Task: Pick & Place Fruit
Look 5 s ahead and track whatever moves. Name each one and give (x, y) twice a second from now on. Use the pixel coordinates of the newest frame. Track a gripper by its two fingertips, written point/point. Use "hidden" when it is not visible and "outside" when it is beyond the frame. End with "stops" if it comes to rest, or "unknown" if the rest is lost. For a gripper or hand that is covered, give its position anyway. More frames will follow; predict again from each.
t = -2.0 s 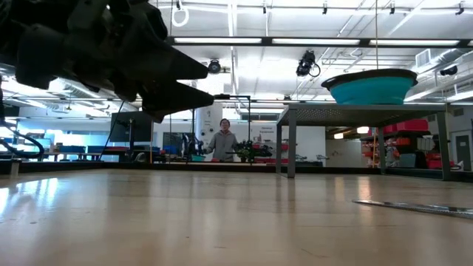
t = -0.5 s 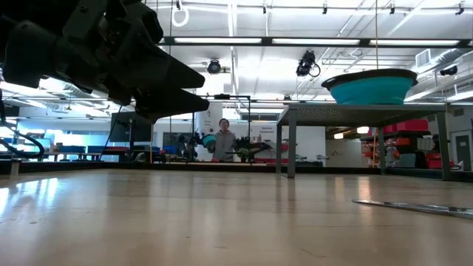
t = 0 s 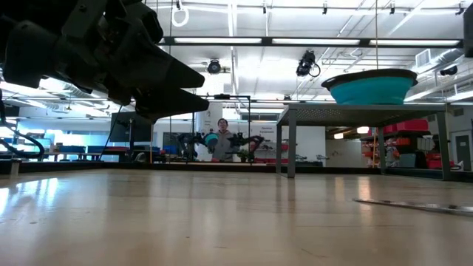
silver table knife: (432, 207) (434, 203) (436, 188) (433, 189) (387, 181) (343, 175) (333, 174) (332, 174) (327, 184) stops
robot's left gripper: (208, 106)/(205, 83) (208, 105)/(203, 82) (208, 106)/(203, 83) (208, 106)/(202, 83) (204, 104)/(195, 79) (202, 103)/(192, 73) (199, 102)/(188, 70) (198, 105)/(186, 75) (198, 105)/(186, 75) (198, 107)/(187, 78) (198, 109)/(189, 81)
robot's right gripper: outside outside outside (415, 182)/(420, 180) (364, 173)/(371, 173) (319, 164)/(325, 165) (318, 165)/(324, 166) (315, 162)/(321, 163) (299, 155)/(312, 158) (292, 131)/(305, 135) (275, 138)/(288, 142)

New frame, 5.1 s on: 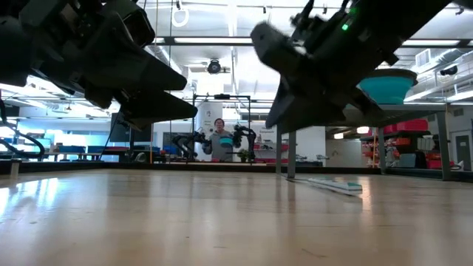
robot's left gripper: (197, 112)/(188, 85) (196, 114)/(187, 88) (195, 107)/(181, 79) (186, 79)/(173, 51) (201, 91)/(200, 77) (209, 101)/(212, 92) (212, 105)/(212, 100) (214, 106)/(208, 100) (211, 115)/(204, 110) (202, 125)/(194, 121) (204, 121)/(196, 117)
robot's right gripper: (268, 126)/(281, 131) (232, 94)/(243, 101) outside/(234, 11) outside (243, 19)/(244, 27) (255, 44)/(259, 53) (277, 69)/(282, 80) (282, 118)/(295, 126) (315, 152)/(330, 155) (309, 181)/(324, 183) (317, 187)/(329, 188)

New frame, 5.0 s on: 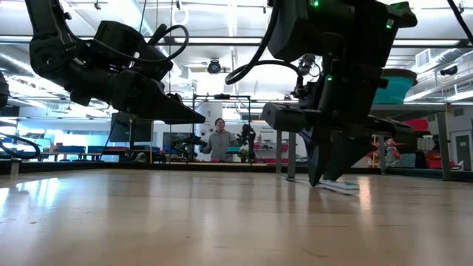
silver table knife: (326, 184) (343, 184) (351, 182) (322, 148) (294, 100) (290, 75) (300, 78) (307, 92) (310, 100) hidden hidden
robot's left gripper: (204, 121)/(196, 117) (204, 121)/(195, 117) (204, 121)/(195, 117) (204, 122)/(195, 118) (203, 122)/(193, 118) (202, 121)/(190, 117) (201, 123)/(187, 119) stops
robot's right gripper: (317, 187)/(329, 188) (331, 188)/(340, 188) (333, 190)/(340, 190) (303, 153)/(309, 155) (260, 87)/(265, 89) (287, 67)/(291, 68) (300, 83)/(304, 83) (303, 88)/(307, 88) (309, 105)/(312, 105) stops

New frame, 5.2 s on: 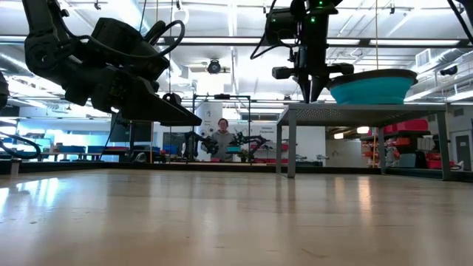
robot's left gripper: (200, 123)/(186, 119) (200, 123)/(185, 118) (199, 123)/(184, 118) (199, 123)/(184, 118) (200, 122)/(185, 117) (200, 122)/(185, 117) (202, 121)/(189, 117) (201, 127)/(191, 125) (199, 132)/(197, 129) (199, 131)/(198, 129) (206, 110)/(208, 107)
robot's right gripper: (308, 107)/(311, 106) (307, 106)/(311, 106) (305, 106)/(312, 105) (299, 100)/(307, 100) (290, 93)/(297, 94) (283, 94)/(290, 95) (283, 111)/(290, 111) (280, 108)/(286, 108) (285, 111)/(291, 111) (277, 112)/(283, 112) (277, 118)/(283, 118)

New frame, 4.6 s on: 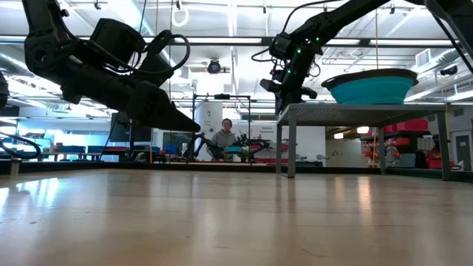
robot's left gripper: (199, 130)/(199, 129) (207, 105)/(210, 102) (206, 105)/(210, 100) (204, 111)/(209, 106) stops
robot's right gripper: (276, 114)/(281, 115) (279, 119)/(284, 119) (282, 121)/(287, 122) (285, 122)/(290, 123) (288, 123)/(294, 123) (291, 120)/(296, 120) (286, 113)/(292, 114) (286, 121)/(292, 122) stops

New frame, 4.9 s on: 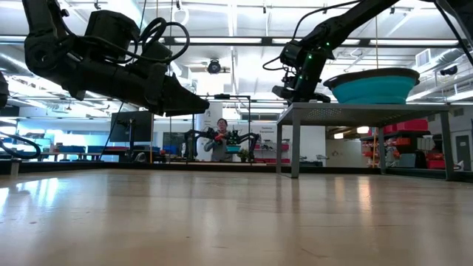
robot's right gripper: (289, 121)/(294, 122) (287, 111)/(292, 112) (293, 100)/(297, 100) (297, 100)/(299, 100) (305, 109)/(306, 108) (308, 110)/(309, 108) (310, 106)/(310, 104) (311, 100)/(311, 99) (315, 106)/(315, 105) (315, 101)/(314, 99) (292, 72)/(294, 74)

